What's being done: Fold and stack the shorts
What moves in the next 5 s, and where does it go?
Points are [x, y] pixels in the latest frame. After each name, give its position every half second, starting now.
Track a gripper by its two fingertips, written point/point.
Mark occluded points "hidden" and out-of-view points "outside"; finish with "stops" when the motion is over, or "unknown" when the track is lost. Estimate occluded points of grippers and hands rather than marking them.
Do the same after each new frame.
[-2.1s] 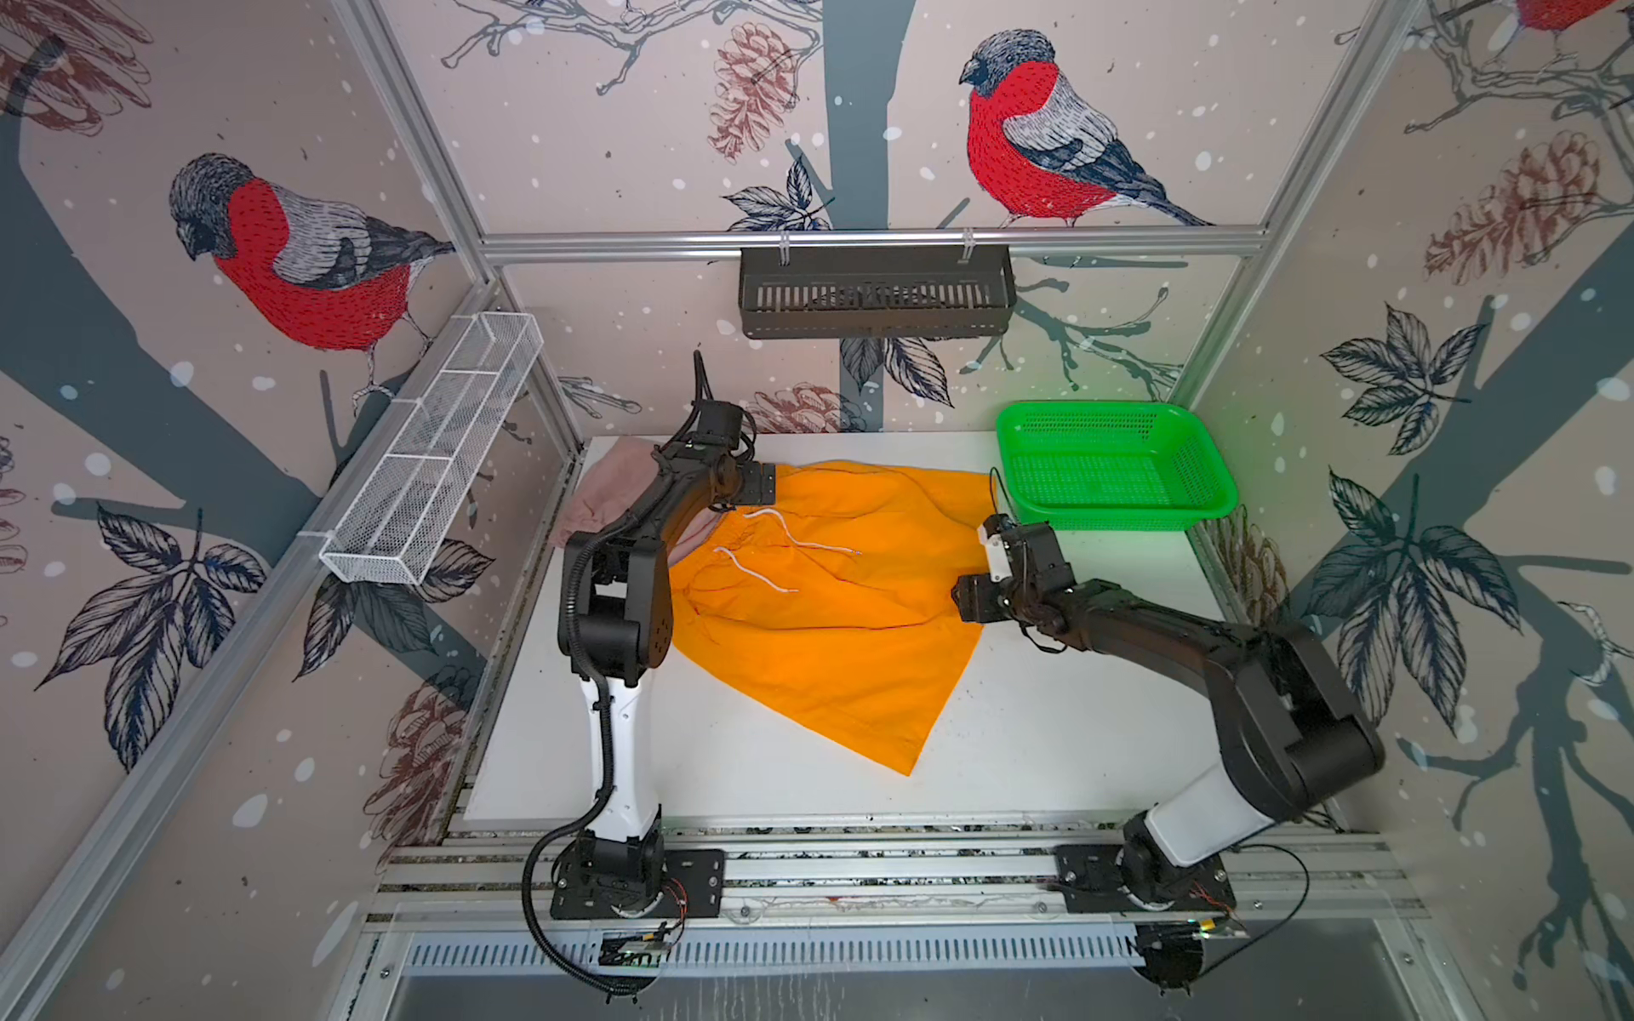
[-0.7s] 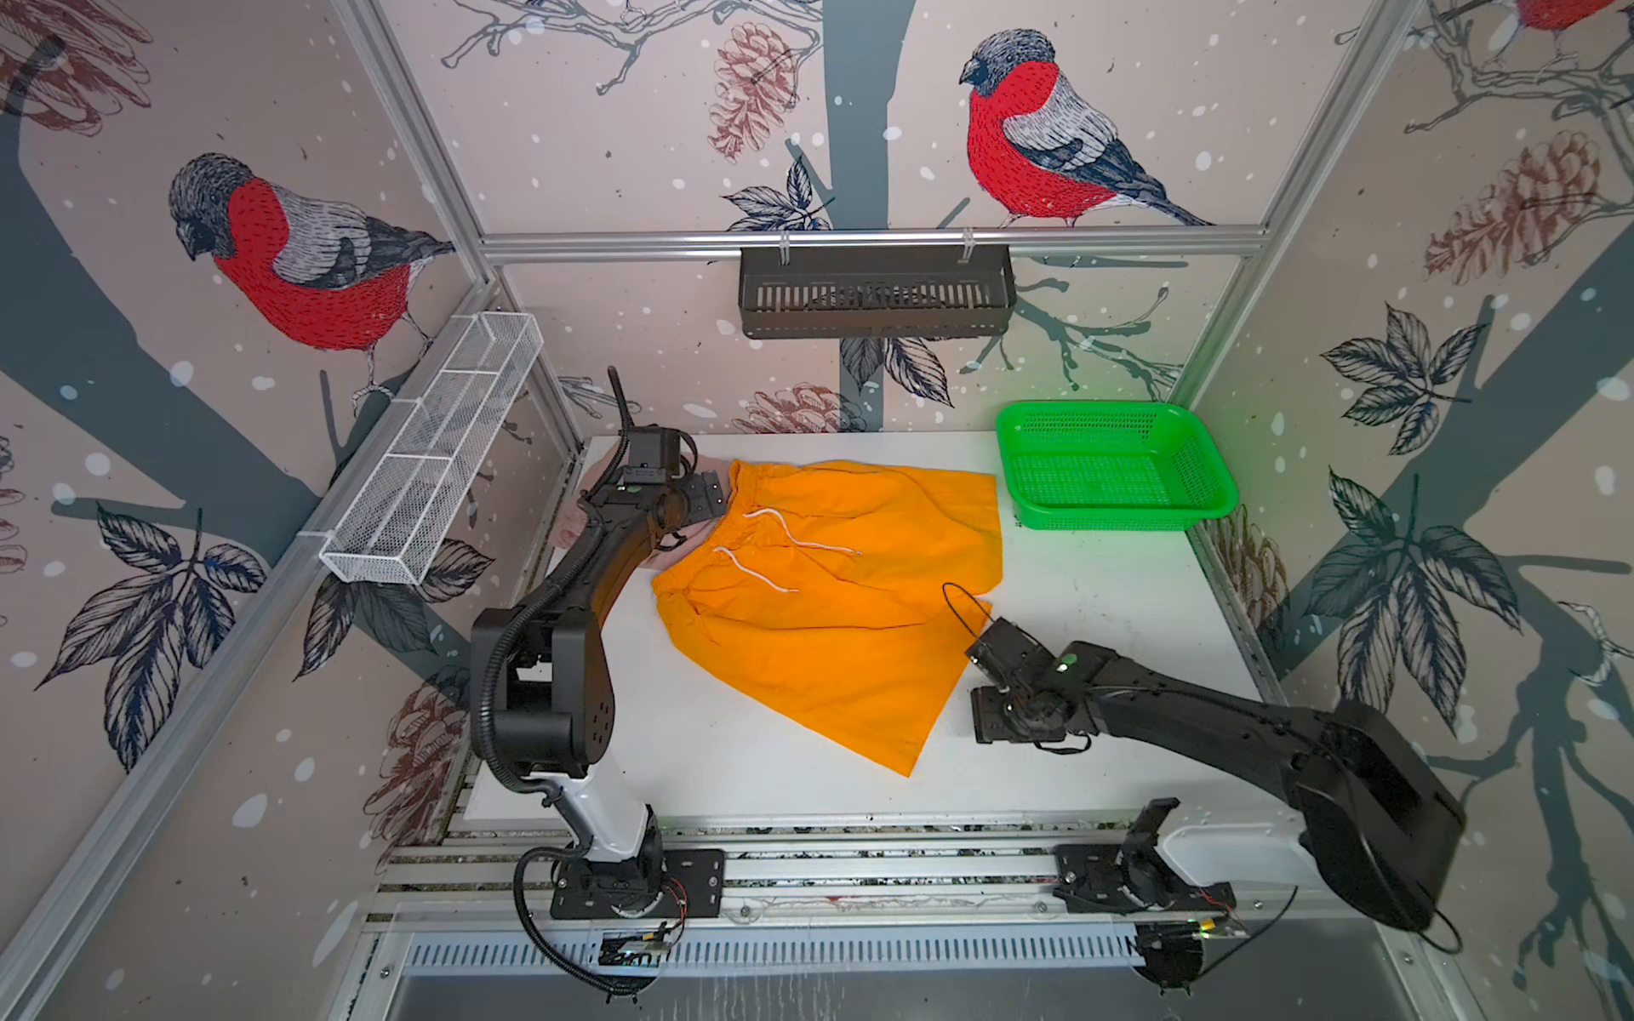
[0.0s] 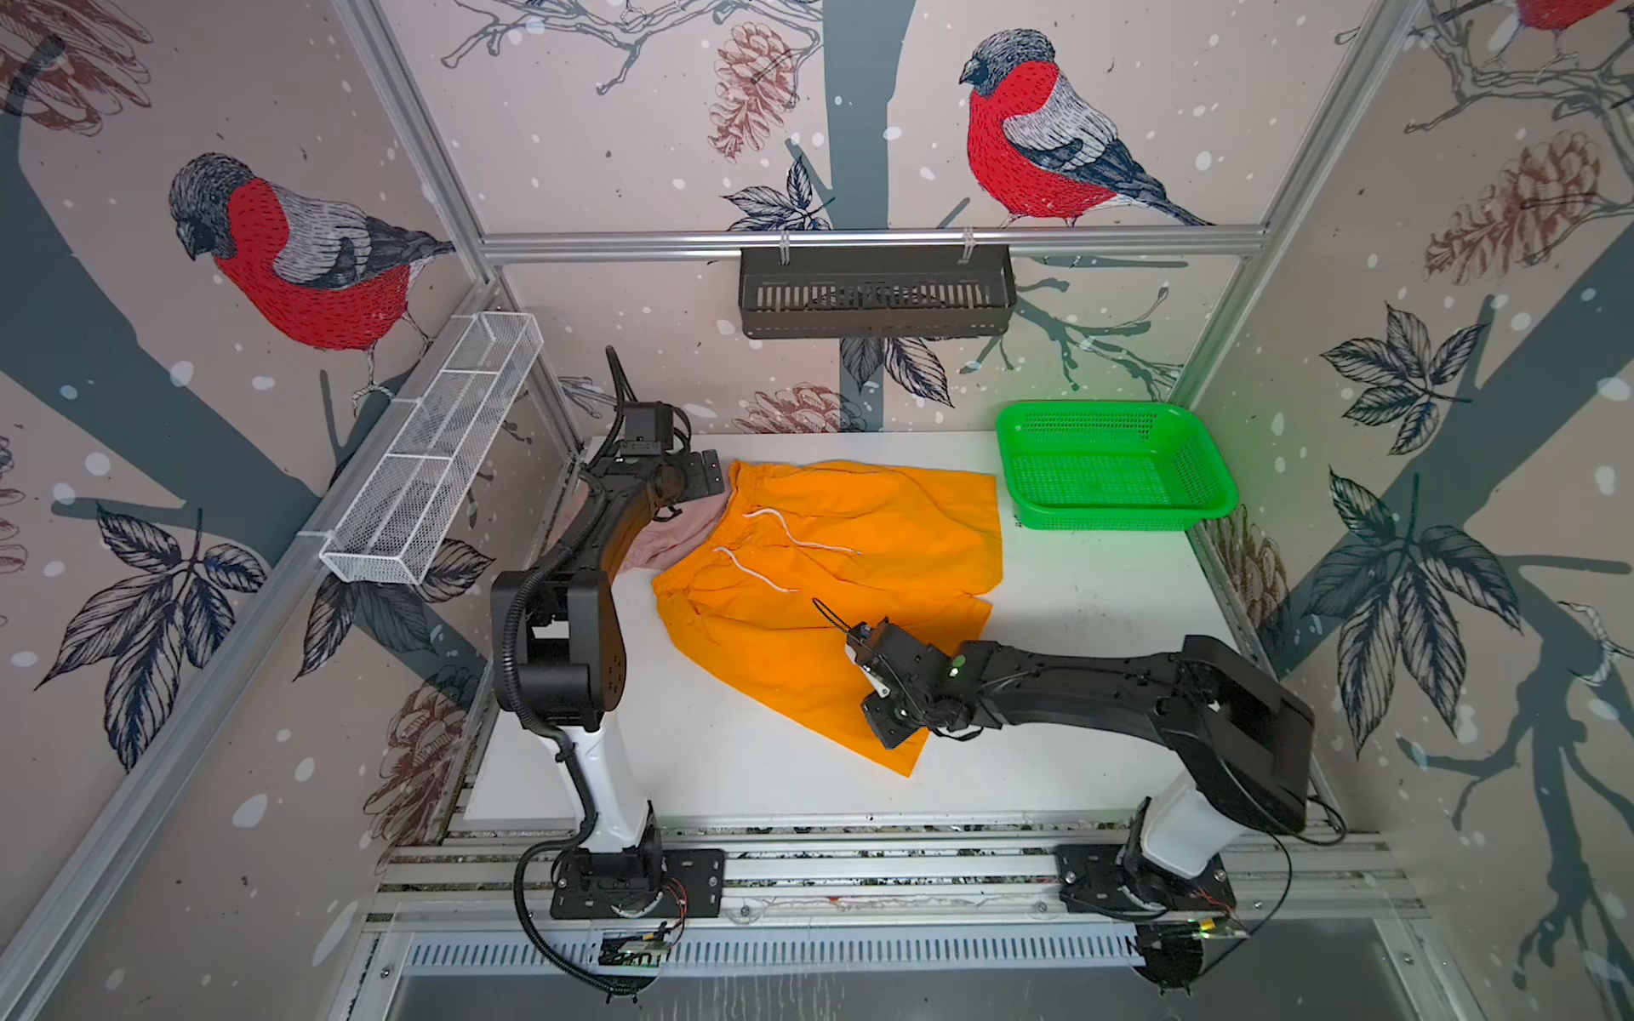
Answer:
orange shorts: [850, 585] [855, 587] [886, 590] stops
robot's left gripper: [659, 486]/[714, 473] [674, 480]/[726, 471] [679, 479]/[715, 473] [690, 485]/[718, 479] [678, 482]/[723, 465] [685, 545]/[733, 518] [700, 618]/[747, 591] [688, 644]/[731, 617] [683, 654]/[727, 624] [693, 645]/[729, 622] [704, 635]/[707, 633]
robot's right gripper: [867, 719]/[880, 710] [913, 718]/[926, 715] [994, 708]/[1013, 711] [982, 687]/[1009, 691] [979, 662]/[1012, 667] [982, 691]/[1015, 701] [981, 747]/[1016, 762] [1000, 716]/[1034, 733] [994, 758]/[1025, 778] [990, 738]/[1016, 754] [1011, 699]/[1011, 699]

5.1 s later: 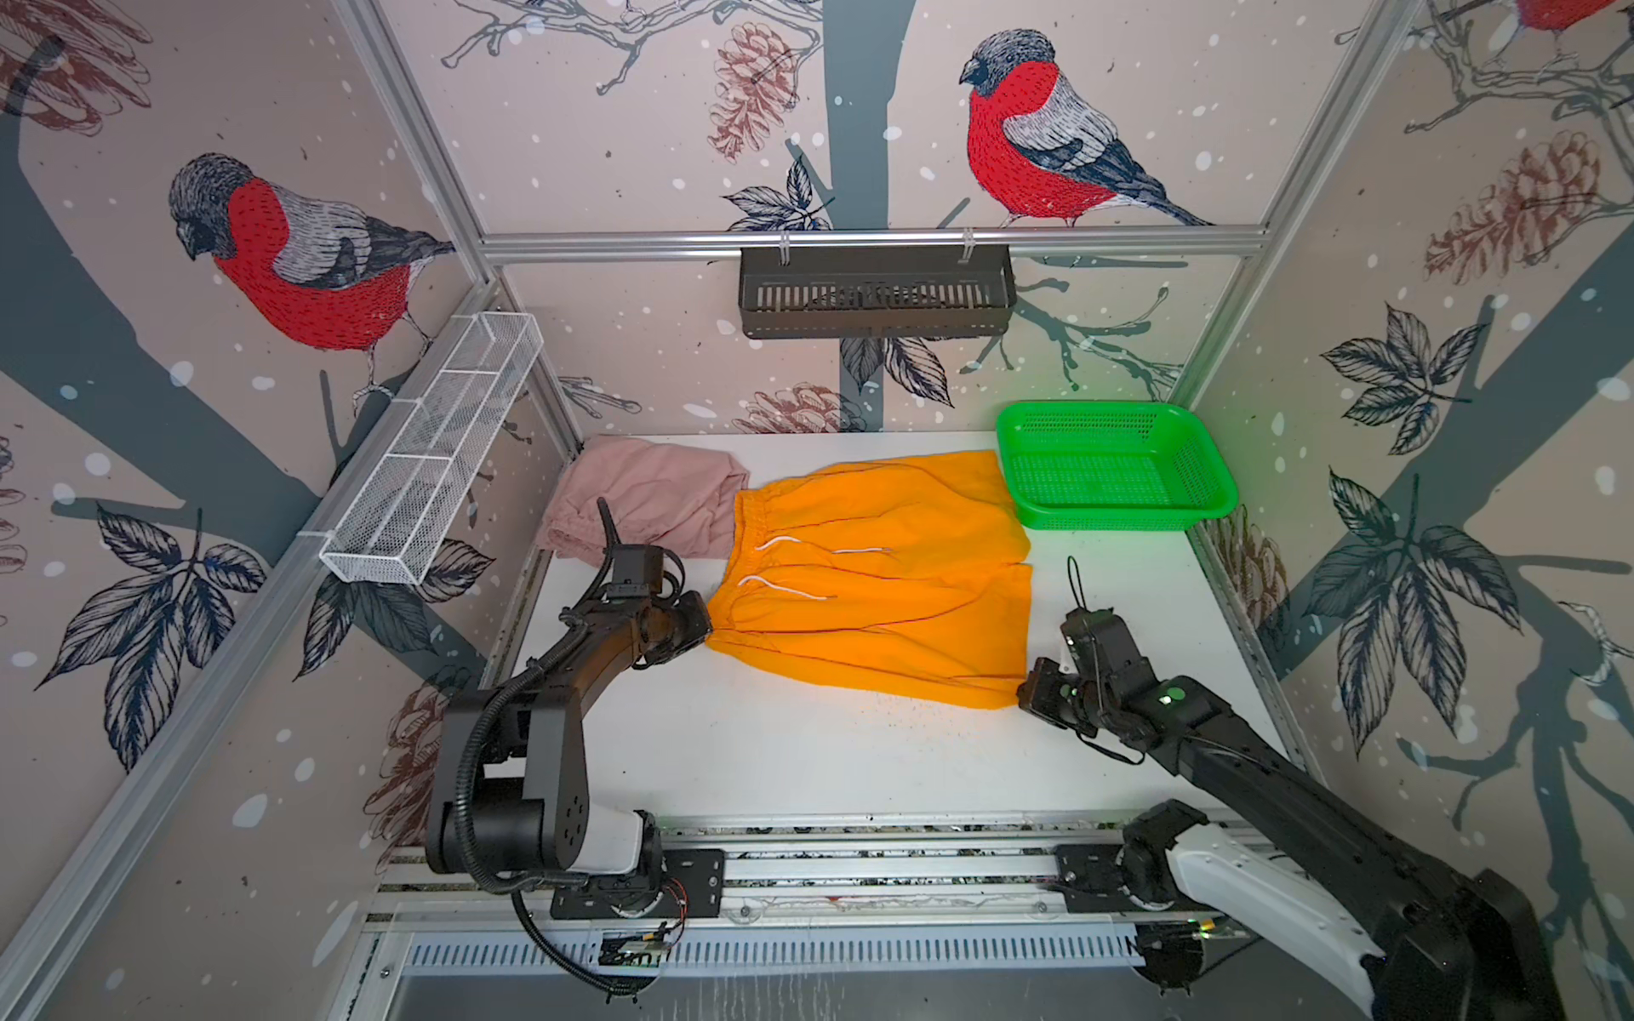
robot's left gripper: [703, 629]/[705, 628] [692, 620]/[695, 618] [683, 617]/[687, 616] [684, 619]/[687, 618] [686, 597]/[690, 596] [688, 593]/[691, 592] [688, 588]/[691, 587] [641, 571]/[695, 548] [650, 555]/[700, 529] [682, 574]/[731, 552] [679, 555]/[727, 539]
robot's right gripper: [1017, 690]/[1017, 690] [1041, 637]/[1041, 637] [1075, 605]/[1075, 605] [1042, 544]/[1042, 544] [1009, 501]/[1009, 501] [984, 477]/[984, 477] [965, 479]/[969, 479] [961, 488]/[1001, 485] [977, 576]/[1009, 576] [1012, 625]/[1012, 625] [989, 543]/[1018, 546]

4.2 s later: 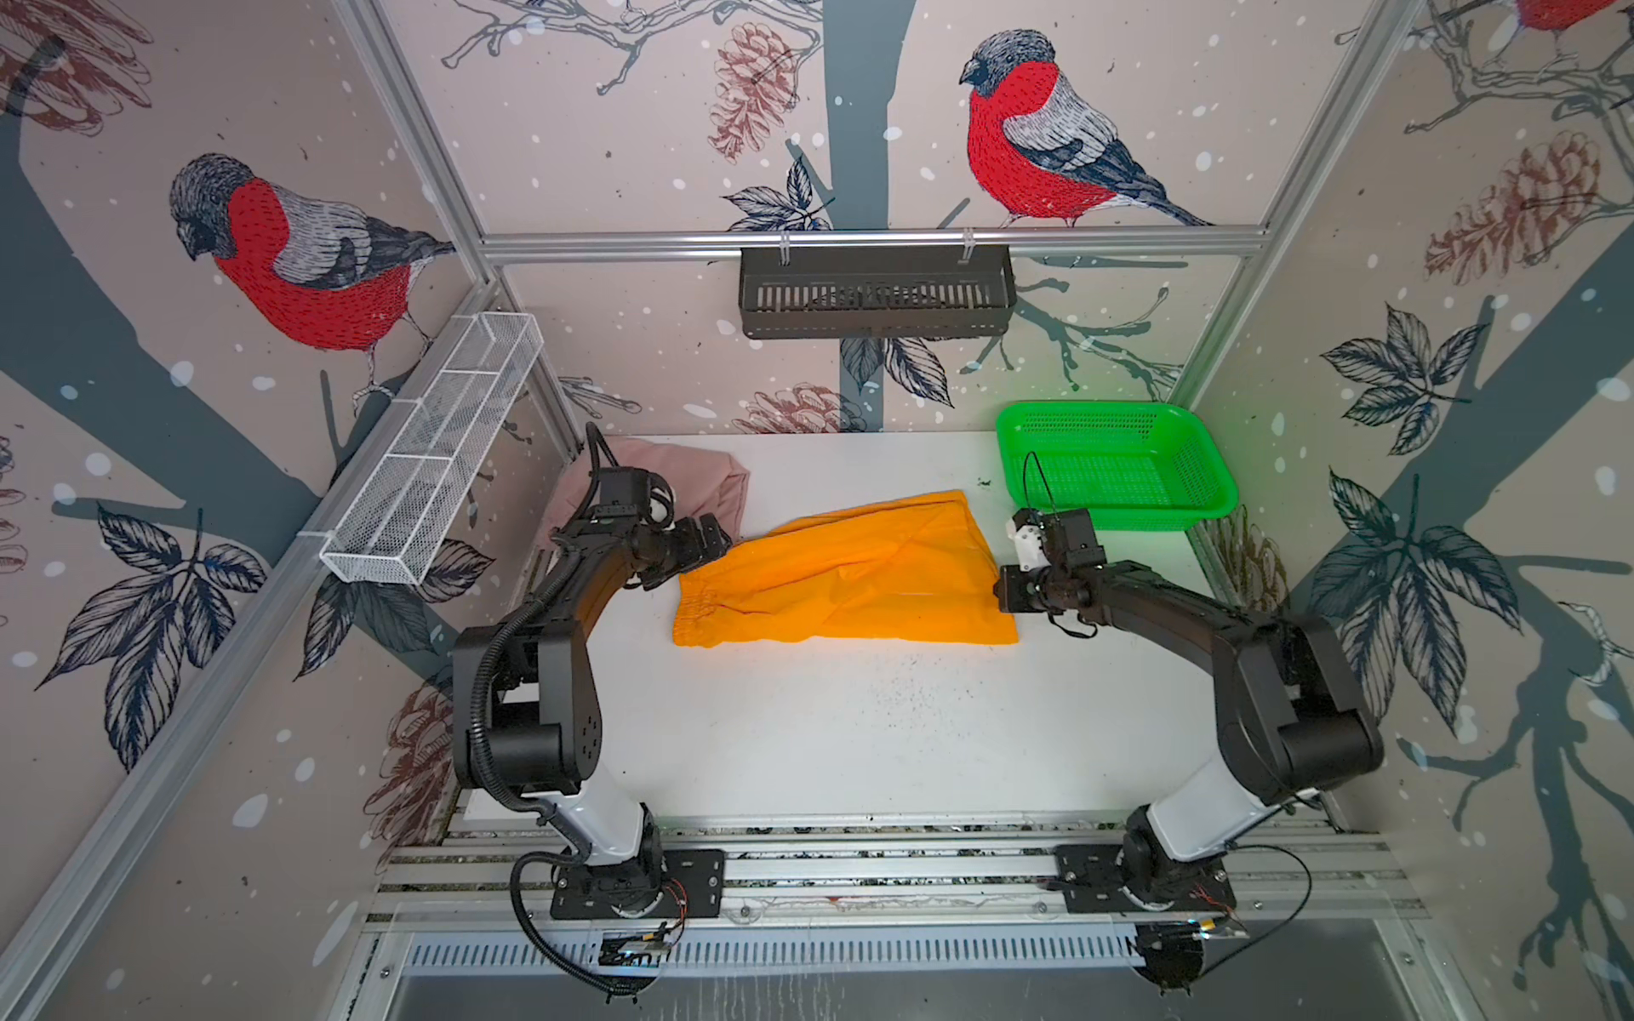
robot's left gripper: [680, 565]/[728, 542] [673, 566]/[722, 544] [684, 555]/[731, 542] [695, 555]/[740, 546] [708, 550]/[717, 548] [701, 536]/[703, 536] [699, 537]/[701, 537] [703, 541]/[705, 540] [660, 521]/[711, 502] [721, 565]/[770, 549] [721, 609]/[769, 590]
robot's right gripper: [993, 586]/[997, 586] [1007, 600]/[1034, 605] [981, 533]/[1010, 535] [975, 532]/[993, 533] [988, 513]/[988, 513] [998, 498]/[999, 498] [1008, 490]/[1008, 490] [983, 491]/[994, 491] [981, 510]/[1014, 508] [1008, 631]/[1041, 637] [1016, 643]/[1017, 643]

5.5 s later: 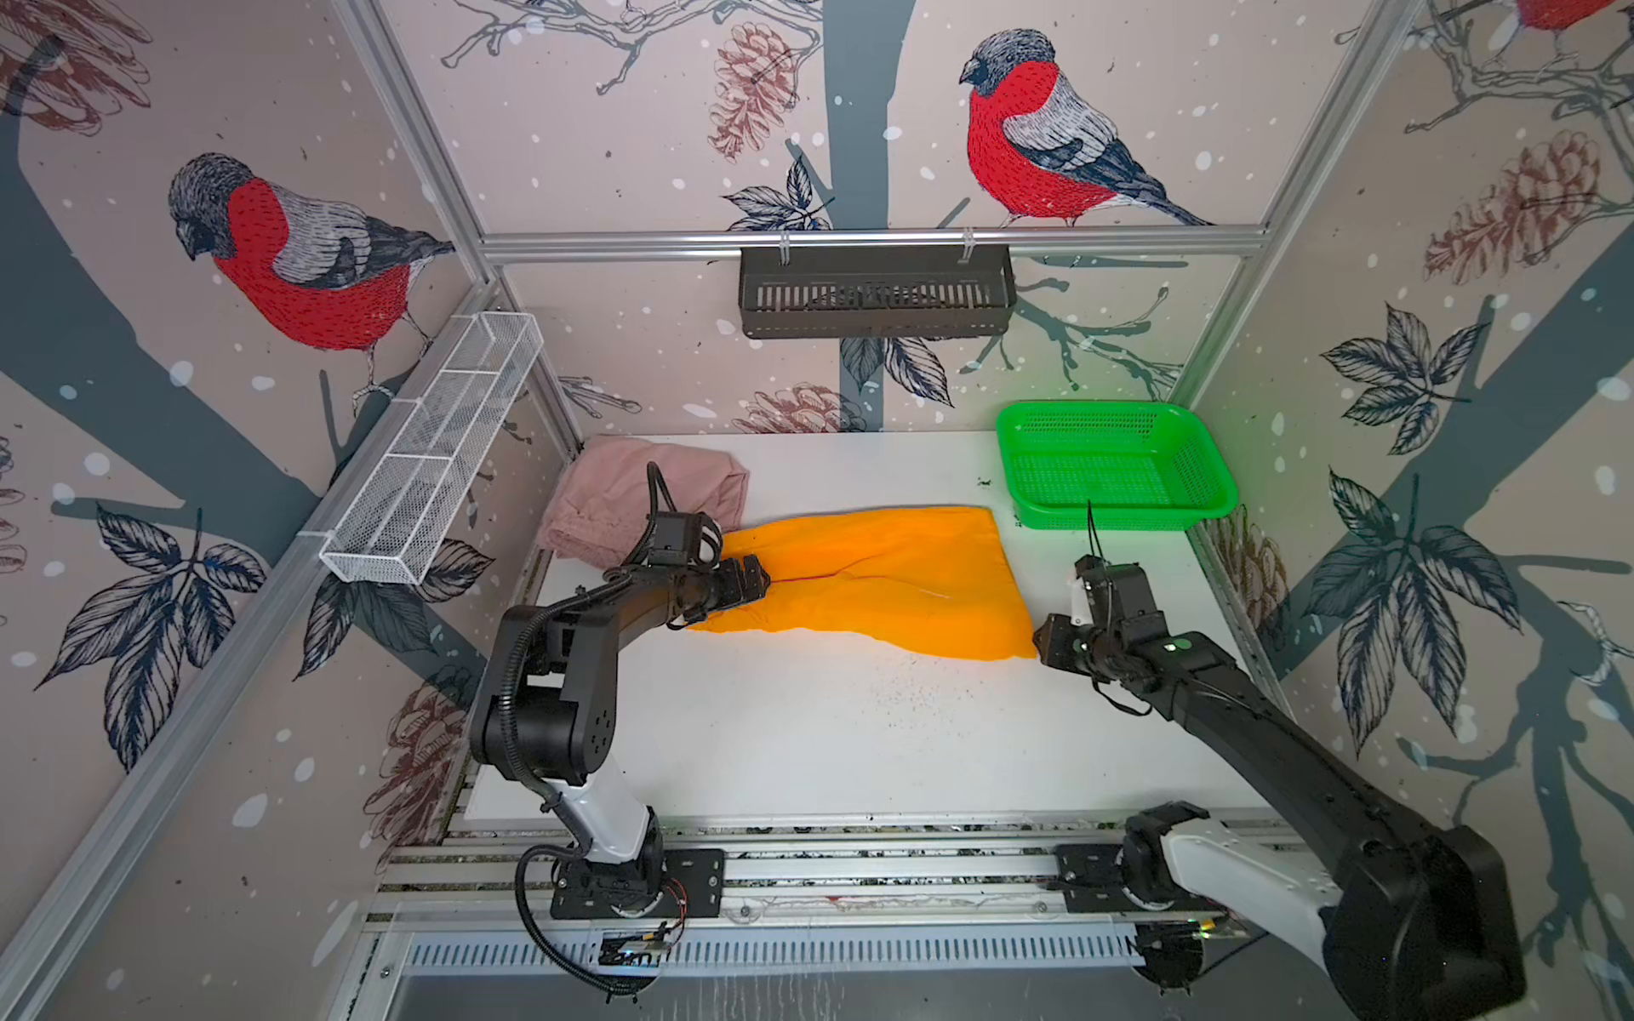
orange shorts: [876, 579] [873, 582] [873, 582] [873, 582] [872, 582] [878, 592] [873, 590] [878, 591] [900, 603] [911, 610] [911, 610]
robot's left gripper: [719, 600]/[767, 584] [712, 605]/[763, 590] [715, 604]/[764, 589] [715, 604]/[765, 589] [714, 603]/[763, 589] [715, 601]/[765, 588] [725, 555]/[774, 542] [739, 538]/[784, 531] [768, 577]/[814, 572] [670, 514]/[730, 499] [631, 576]/[684, 546]
robot's right gripper: [1032, 635]/[1047, 639] [1045, 635]/[1066, 644] [1025, 633]/[1043, 643] [1004, 625]/[1011, 629] [1016, 597]/[1016, 597] [1042, 610]/[1063, 618] [951, 615]/[962, 616] [966, 631]/[975, 634] [1004, 607]/[1027, 614] [823, 642]/[852, 599] [765, 716]/[777, 651]

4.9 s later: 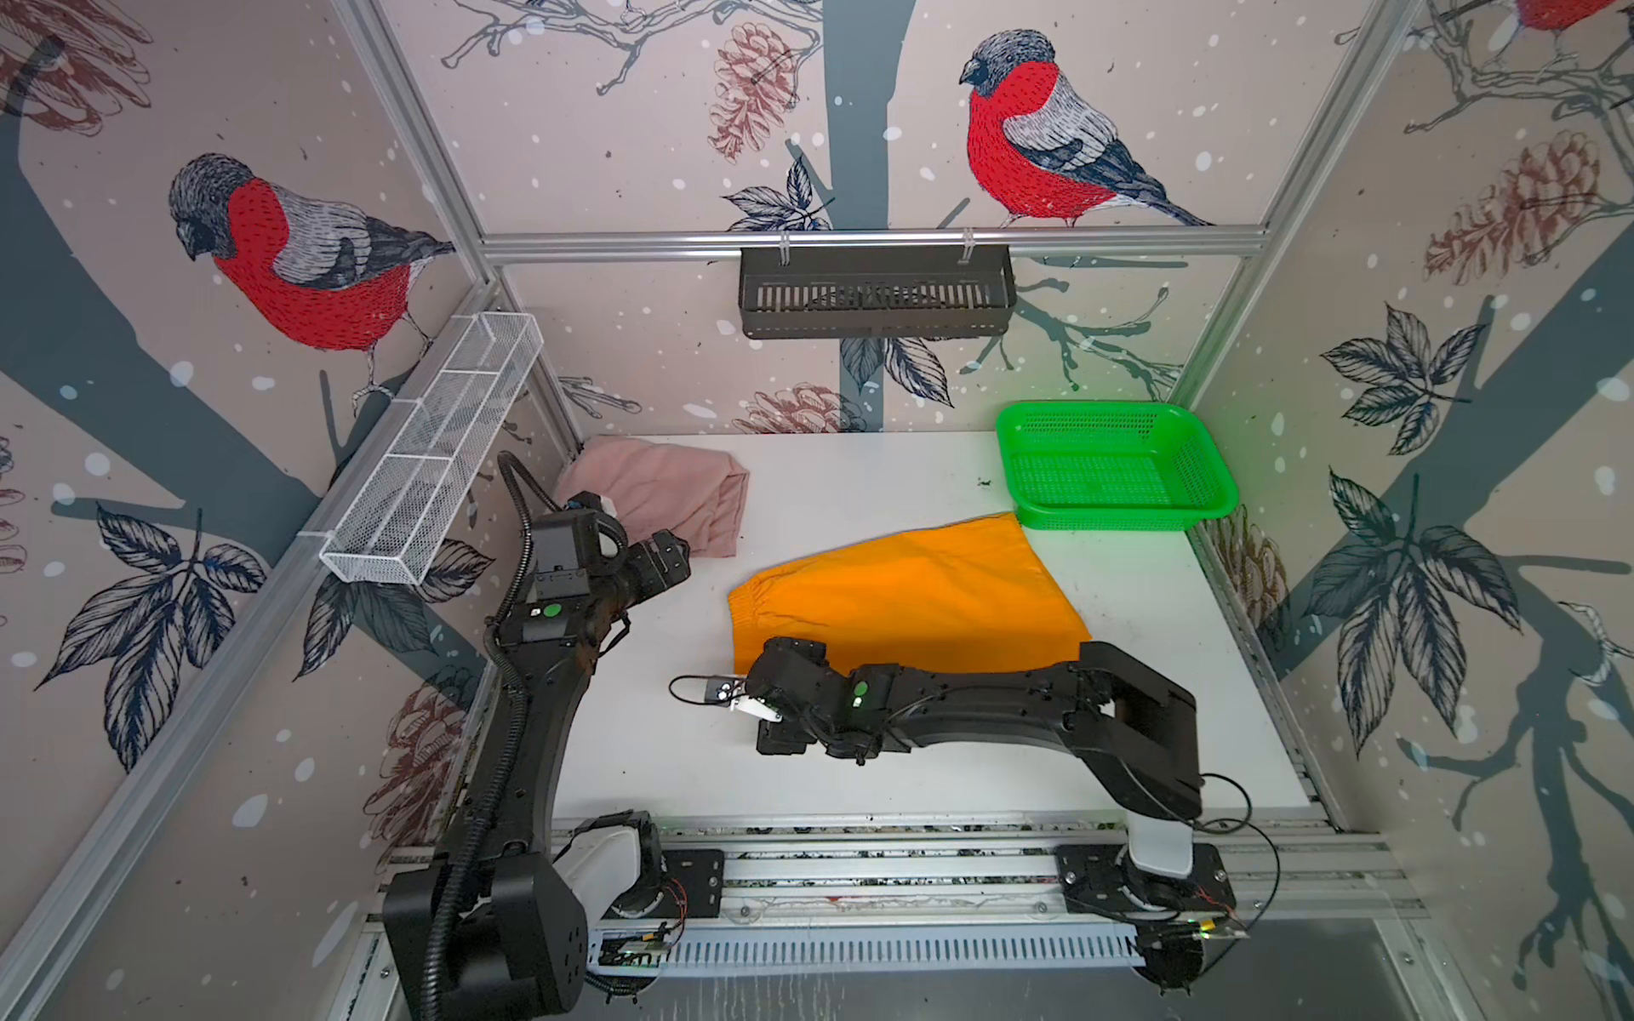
orange shorts: [911, 610] [911, 610] [914, 607] [919, 602] [922, 600] [920, 600] [899, 598] [854, 591] [831, 602] stops
robot's left gripper: [631, 573]/[685, 545] [637, 594]/[688, 562] [643, 614]/[690, 580] [706, 642]/[739, 608] [738, 643]/[767, 611] [756, 640]/[779, 618] [761, 586]/[764, 583] [729, 544]/[733, 542] [709, 538]/[713, 537] stops
robot's right gripper: [763, 718]/[777, 652] [778, 701]/[786, 642] [787, 666]/[788, 663] [800, 655]/[801, 653] [792, 657]/[793, 655] [786, 665]/[787, 663] [817, 660]/[844, 620] [862, 654]/[862, 654] [791, 680]/[794, 675] [814, 562]/[814, 562] [777, 549]/[777, 549]

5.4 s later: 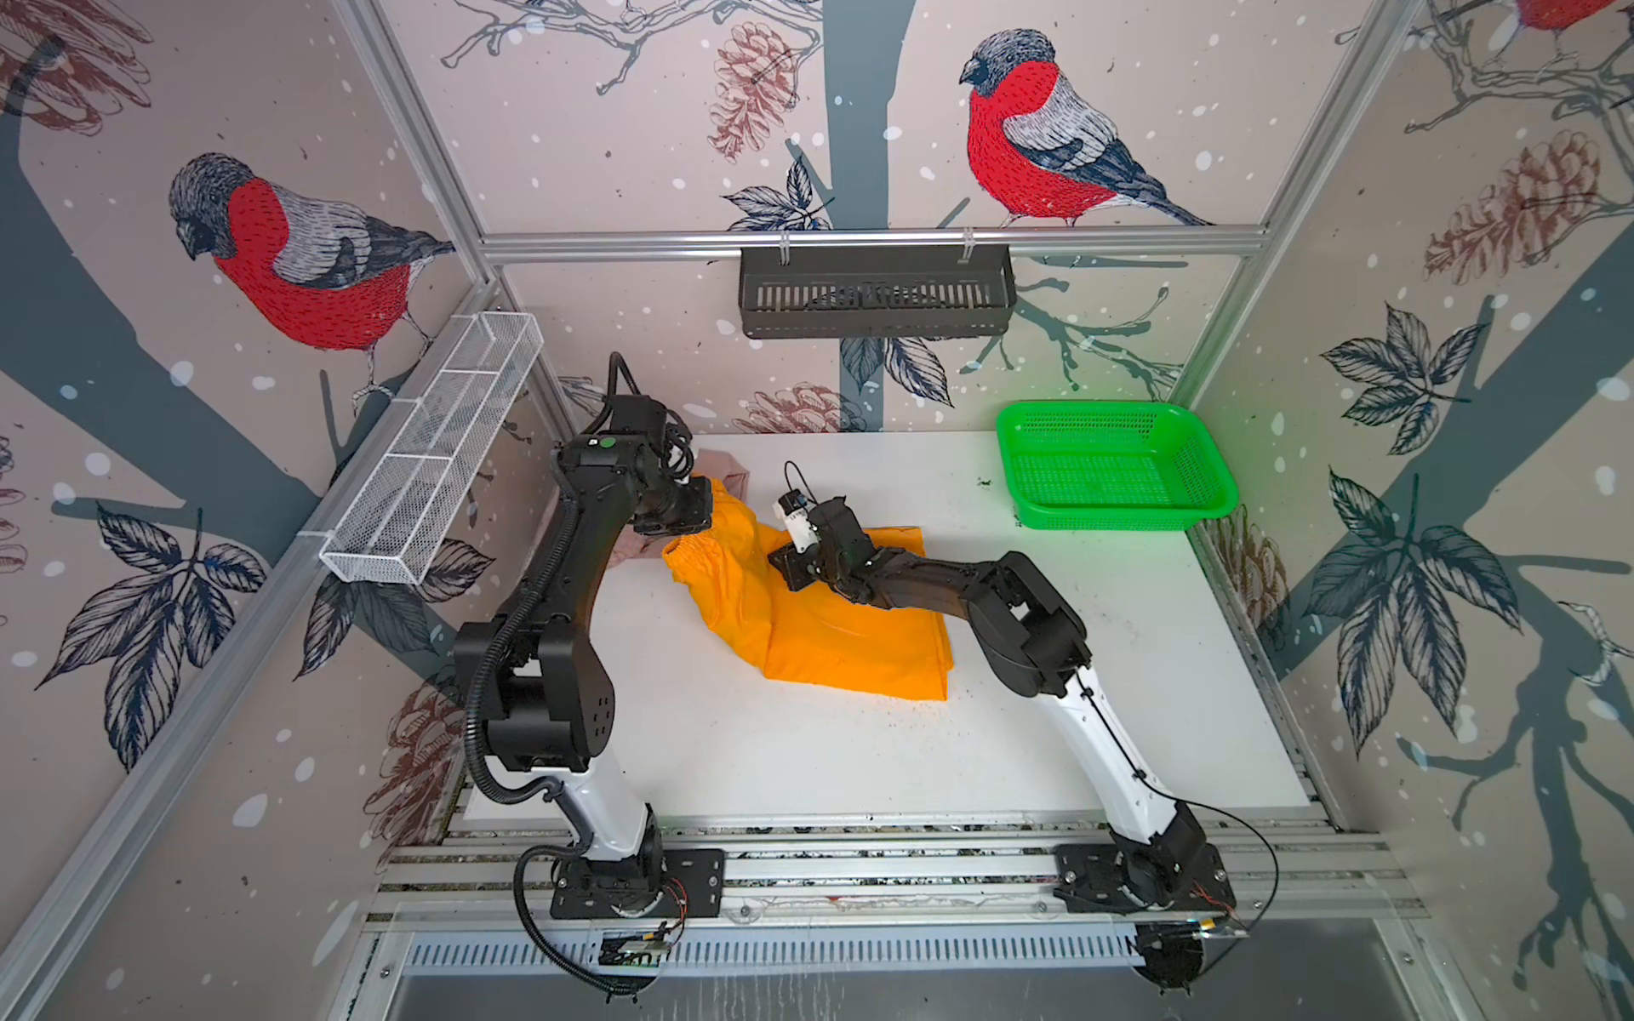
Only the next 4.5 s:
orange shorts: [817, 600] [811, 597] [801, 598] [804, 605] [833, 616] [860, 630] [866, 642] [870, 635] stops
robot's left gripper: [705, 523]/[710, 522] [701, 513]/[706, 512] [699, 512]/[704, 512] [727, 517]/[733, 517] [810, 537]/[815, 539] [867, 578]/[872, 580] [886, 580]/[941, 593] [837, 587]/[863, 593] [819, 672]/[863, 679] [831, 676]/[846, 677]
robot's right gripper: [771, 556]/[777, 553] [784, 625]/[784, 625] [757, 655]/[757, 655] [754, 654]/[764, 637] [877, 698]/[879, 696] [864, 707]/[872, 699] [876, 711]/[890, 695] [942, 600]/[972, 589] [910, 590]/[942, 575] [918, 606]/[928, 602]

